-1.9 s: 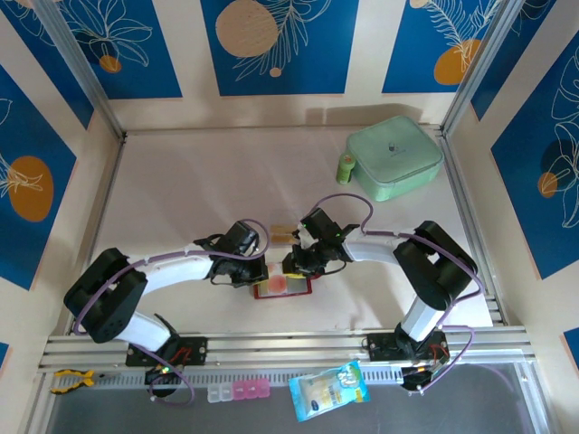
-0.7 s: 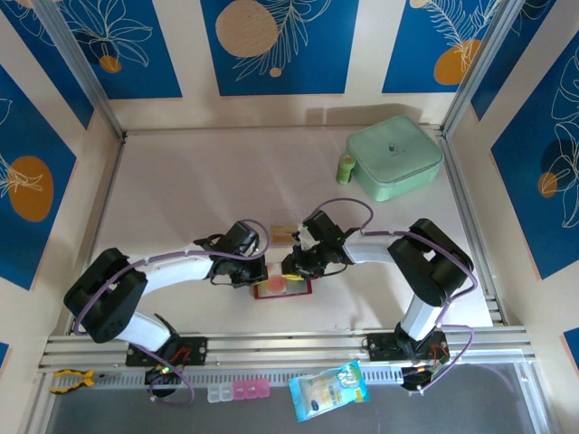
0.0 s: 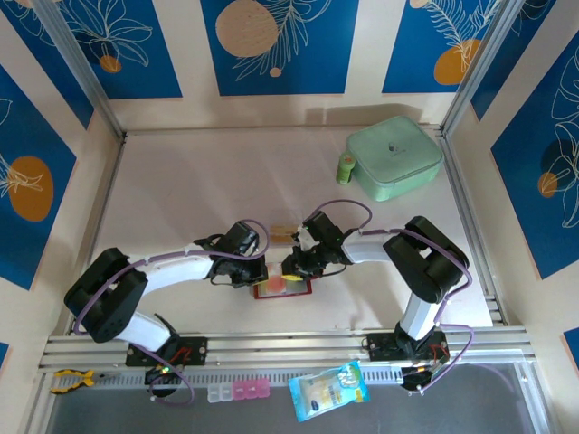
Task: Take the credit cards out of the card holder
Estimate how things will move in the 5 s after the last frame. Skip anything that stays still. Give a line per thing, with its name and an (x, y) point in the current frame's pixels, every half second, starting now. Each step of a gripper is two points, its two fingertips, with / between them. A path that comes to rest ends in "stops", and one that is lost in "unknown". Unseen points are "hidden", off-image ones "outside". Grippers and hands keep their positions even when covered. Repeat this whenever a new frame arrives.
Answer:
white card with red circles: (277, 279) (277, 279) (286, 277) (291, 276) (291, 276) (290, 275) (291, 260) (293, 242) (295, 223) (292, 213) (291, 215)
robot's left gripper: (265, 279)/(266, 279) (265, 279)/(266, 279) (265, 279)/(266, 279) (265, 279)/(266, 279) (265, 279)/(266, 279) (266, 279)/(266, 279) (266, 279)/(266, 278) (264, 278)/(265, 278) (263, 273)/(264, 272) (254, 276)/(255, 276) (251, 275)/(252, 274)
robot's right gripper: (282, 275)/(285, 276) (284, 275)/(285, 276) (295, 271)/(295, 271) (300, 271)/(301, 272) (298, 271)/(301, 271) (297, 272)/(298, 272) (297, 270)/(298, 271) (301, 250)/(301, 250) (302, 221)/(302, 221) (296, 205)/(296, 205) (297, 212)/(297, 208)

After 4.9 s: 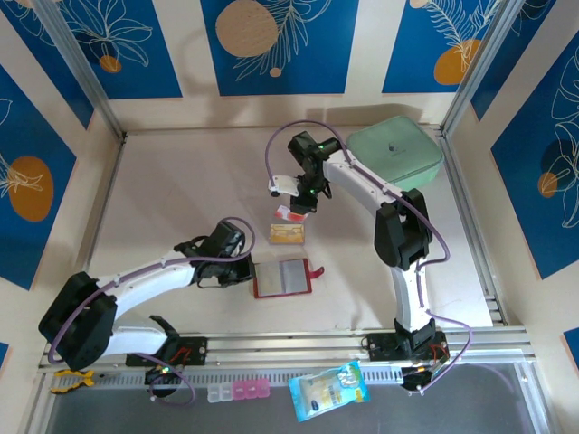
robot's left gripper: (251, 275)/(253, 274) (251, 275)/(252, 274) (254, 278)/(255, 277) (254, 280)/(255, 280) (254, 281)/(255, 281) (255, 280)/(256, 280) (255, 280)/(256, 280) (255, 280)/(256, 280) (255, 280)/(256, 280) (253, 278)/(255, 278) (261, 276)/(267, 274)
robot's right gripper: (296, 212)/(297, 210) (294, 205)/(295, 200) (294, 213)/(296, 210) (299, 240)/(299, 240) (292, 267)/(292, 267) (276, 273)/(280, 273) (272, 277)/(278, 278) (276, 278)/(282, 279) (280, 277)/(286, 277) (284, 277)/(288, 278) (286, 277)/(289, 278)

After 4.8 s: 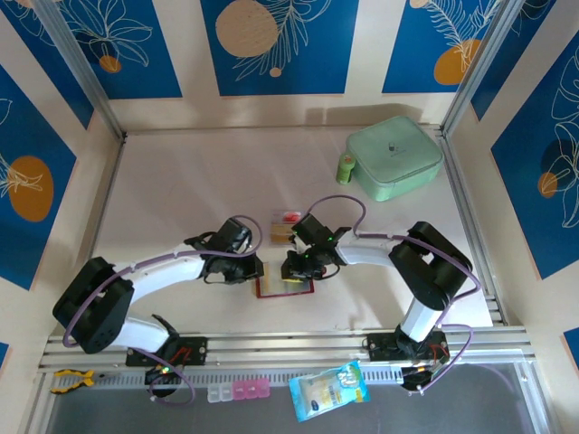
robot's left gripper: (257, 275)/(261, 274) (265, 276)/(272, 274) (270, 275)/(276, 273) (280, 267)/(287, 265) (300, 270)/(309, 268) (305, 279)/(314, 277) (305, 275)/(315, 274) (271, 274)/(279, 272) (266, 277)/(274, 274) (264, 278)/(266, 277) (262, 279)/(264, 279)
robot's right gripper: (285, 277)/(289, 278) (286, 277)/(289, 278) (286, 276)/(290, 277) (305, 266)/(312, 267) (320, 260)/(328, 262) (321, 261)/(329, 263) (321, 260)/(330, 262) (312, 261)/(319, 263) (294, 268)/(301, 269) (284, 274)/(291, 275) (281, 275)/(287, 276)

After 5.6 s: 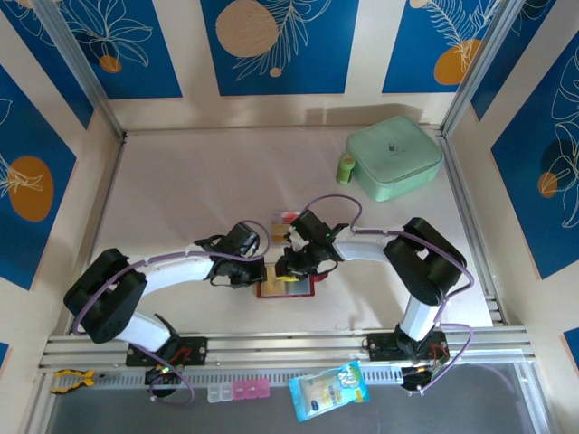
robot's right gripper: (278, 277)/(283, 278) (278, 277)/(283, 278) (281, 277)/(286, 278) (284, 278)/(290, 278) (288, 277)/(294, 277) (284, 273)/(289, 274) (282, 276)/(288, 277) (284, 277)/(290, 278) (287, 275)/(292, 276) stops

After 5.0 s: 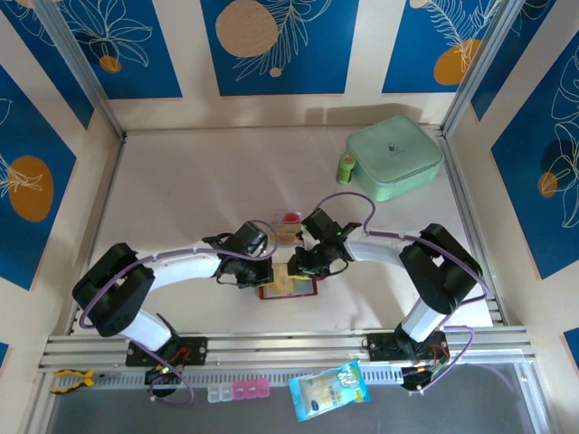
gold credit card: (282, 279) (282, 279) (282, 278) (282, 278) (285, 277) (289, 276) (292, 275) (294, 272) (299, 257) (298, 230) (292, 221)
robot's left gripper: (271, 281)/(271, 281) (270, 281)/(271, 281) (271, 281)/(271, 281) (271, 281)/(271, 281) (271, 281)/(271, 281) (271, 281)/(272, 281) (271, 281)/(272, 281) (271, 281)/(272, 281) (270, 280)/(272, 280) (263, 273)/(265, 272) (251, 277)/(254, 276)
robot's right gripper: (291, 274)/(296, 275) (290, 276)/(296, 277) (290, 276)/(293, 277) (290, 276)/(292, 276) (297, 272)/(298, 272) (300, 271)/(301, 271) (297, 271)/(299, 272) (300, 271)/(301, 271) (305, 255)/(306, 255) (305, 227)/(305, 227) (294, 216)/(294, 216)

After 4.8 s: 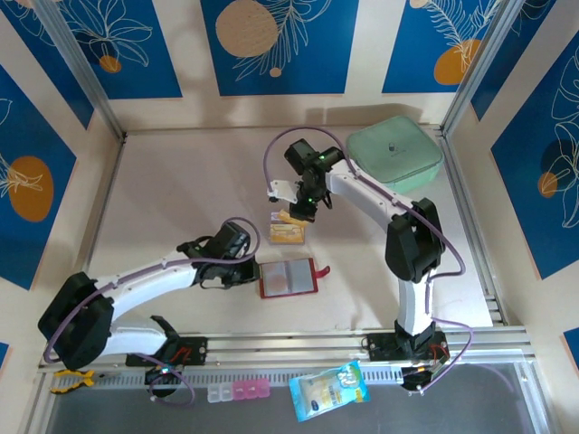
gold credit card: (294, 219) (289, 225) (287, 231) stops
robot's left gripper: (254, 276)/(257, 275) (249, 279)/(252, 278) (253, 281)/(255, 280) (261, 278)/(262, 277) (261, 280)/(261, 280) (260, 280)/(261, 280) (260, 280)/(261, 280) (260, 280)/(261, 280) (260, 280)/(261, 280) (261, 275)/(265, 273) (272, 278)/(279, 275)
robot's right gripper: (297, 216)/(297, 216) (294, 221)/(294, 218) (294, 221)/(295, 218) (293, 247)/(294, 247) (290, 259)/(291, 259) (280, 271)/(286, 271) (275, 276)/(282, 277) (277, 276)/(284, 277) (283, 274)/(289, 275) stops

